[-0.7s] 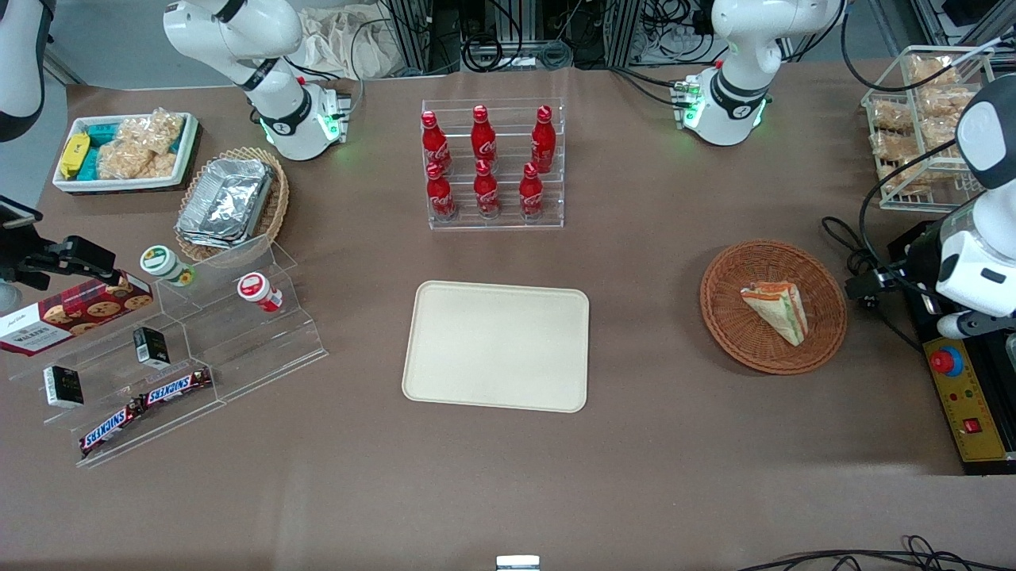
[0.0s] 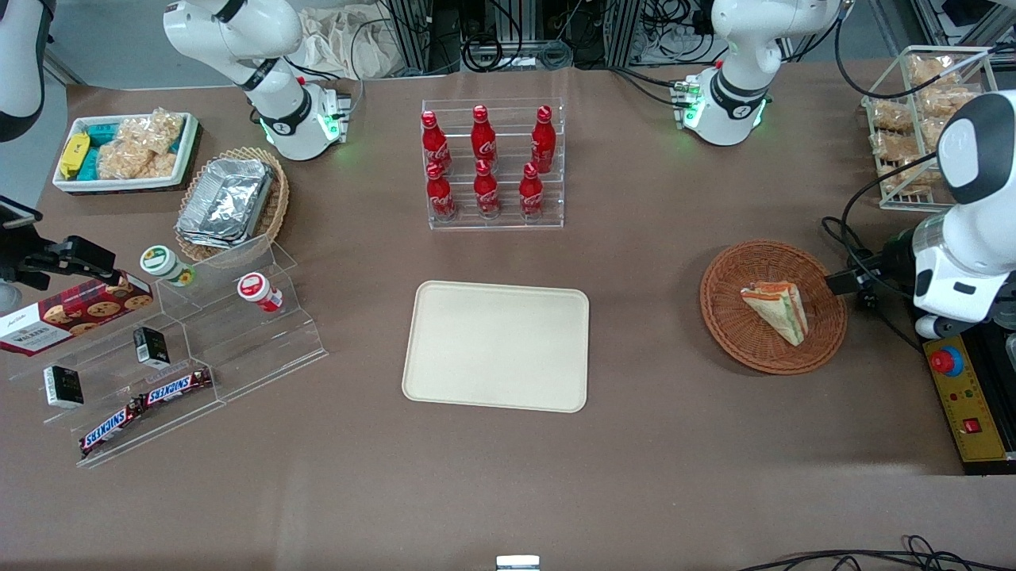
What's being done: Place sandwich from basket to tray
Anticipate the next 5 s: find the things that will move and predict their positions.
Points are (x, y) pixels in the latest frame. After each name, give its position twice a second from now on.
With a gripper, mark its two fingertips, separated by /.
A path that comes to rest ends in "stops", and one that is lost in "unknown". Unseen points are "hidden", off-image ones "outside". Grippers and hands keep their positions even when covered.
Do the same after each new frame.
wrapped triangular sandwich: (778, 309) (778, 309) (778, 309) (778, 309) (778, 309) (778, 309) (769, 306) (754, 299) (738, 293) (694, 303) (627, 327)
gripper: (833, 293)/(881, 269) (819, 314)/(850, 280) (811, 315)/(836, 282) (801, 319)/(823, 287) (791, 314)/(811, 284) (786, 311)/(805, 282) (787, 309)/(799, 291) (792, 308)/(796, 303) (748, 292)/(754, 288) (711, 307)/(719, 304) (625, 317)/(633, 316)

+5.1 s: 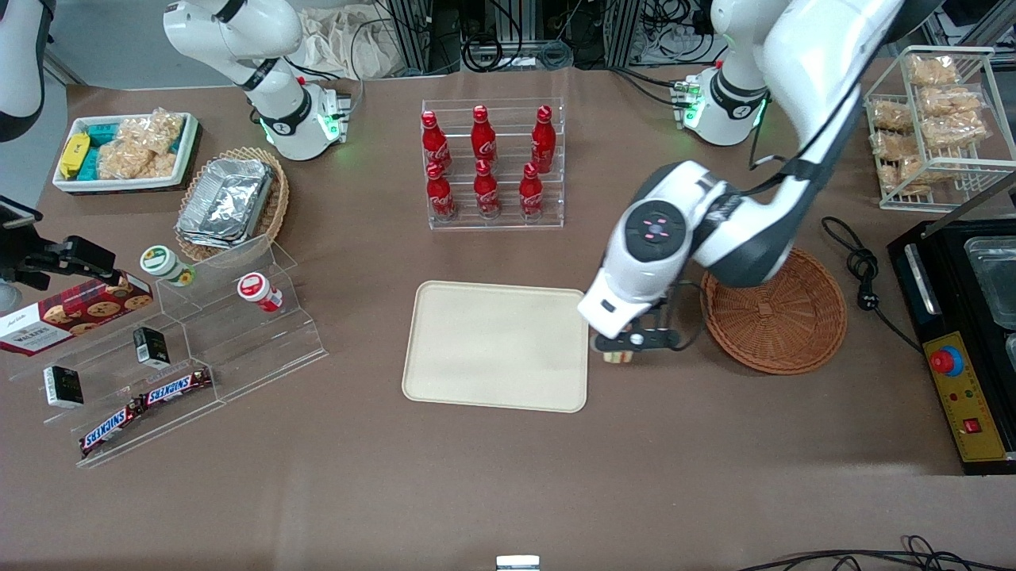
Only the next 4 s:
wrapped triangular sandwich: (618, 330) (589, 339) (569, 346) (558, 349) stops
gripper: (613, 317)/(621, 317) (582, 326)/(589, 325) (561, 341)/(568, 340) (557, 342)/(565, 342) (542, 344)/(581, 343) (609, 317)/(658, 306) (681, 306)/(732, 282) (736, 289)/(789, 267) (780, 301)/(835, 295)

